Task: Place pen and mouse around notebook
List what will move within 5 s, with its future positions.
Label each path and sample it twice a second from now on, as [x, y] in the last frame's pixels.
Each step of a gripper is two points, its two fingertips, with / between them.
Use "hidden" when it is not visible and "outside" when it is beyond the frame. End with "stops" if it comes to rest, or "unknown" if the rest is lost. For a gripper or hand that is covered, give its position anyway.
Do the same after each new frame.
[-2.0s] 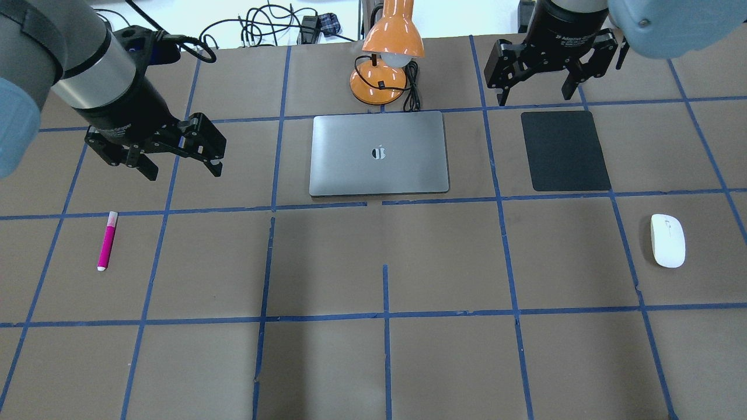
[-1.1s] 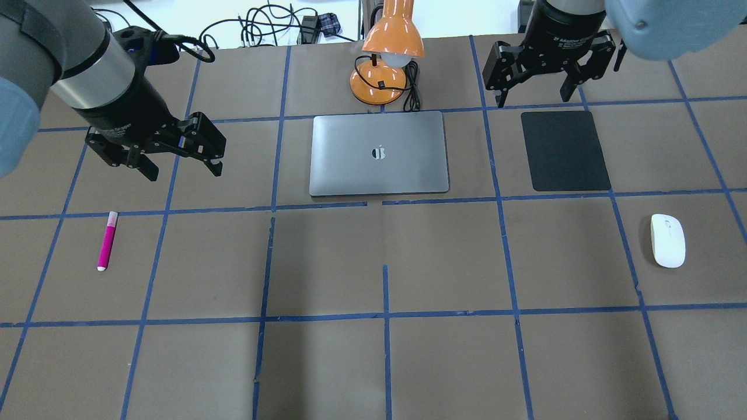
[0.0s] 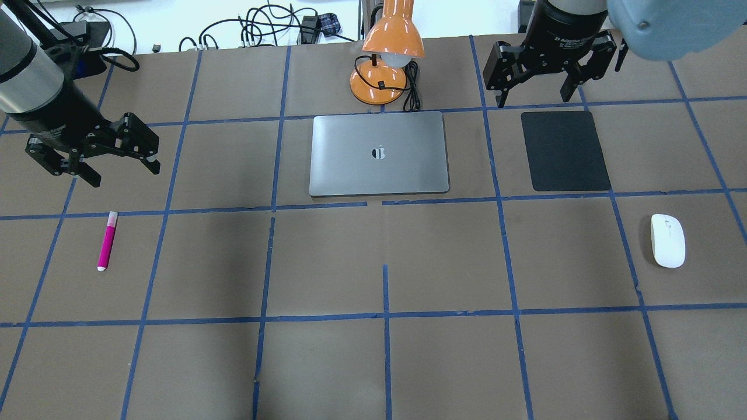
pink pen: [107, 241] [107, 241] [107, 241] [107, 241] [107, 241] [107, 241] [107, 241] [104, 243] [85, 231] [94, 213] [157, 201]
white computer mouse: [668, 240] [668, 240] [668, 240] [668, 240] [668, 240] [668, 240] [668, 240] [668, 240] [668, 240] [655, 219] [625, 169]
robot's left gripper: [102, 183]/[157, 171] [69, 182]/[122, 176] [43, 194]/[91, 189] [57, 217]/[100, 214] [72, 236]/[112, 232] [82, 241]/[120, 236] [91, 242]/[121, 239] [102, 244]/[109, 243] [68, 230]/[76, 229] [75, 217]/[83, 214] [139, 199]/[147, 194]
robot's right gripper: [501, 103]/[560, 98] [517, 99]/[577, 95] [597, 113]/[657, 112] [660, 159]/[715, 157] [653, 195]/[700, 198] [641, 210]/[685, 214] [645, 236]/[691, 238] [645, 237]/[690, 239] [646, 240]/[684, 242] [651, 237]/[681, 238] [639, 181]/[670, 179]

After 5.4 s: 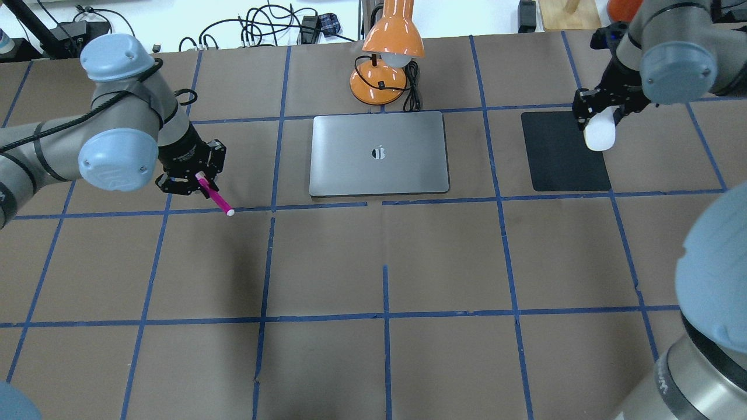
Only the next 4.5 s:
pink pen: [210, 190] [261, 200] [312, 210] [359, 219] [378, 223] [382, 227] [381, 233] stops
white computer mouse: [599, 126] [588, 136] [578, 146] [568, 154] stops
robot's left gripper: [207, 195]/[214, 190] [269, 208]/[274, 202] [317, 220]/[321, 214] [356, 224]/[359, 217] [378, 228]/[379, 221] [380, 232]/[381, 225] [377, 238]/[381, 220] [349, 233]/[368, 199] [300, 189]/[340, 169] [223, 158]/[270, 148]
robot's right gripper: [583, 128]/[612, 125] [551, 134]/[577, 132] [550, 154]/[575, 152] [552, 153]/[584, 152] [548, 122]/[589, 119] [520, 91]/[569, 83] [509, 88]/[567, 80] [507, 96]/[564, 87] [507, 99]/[565, 91] [510, 79]/[573, 76]

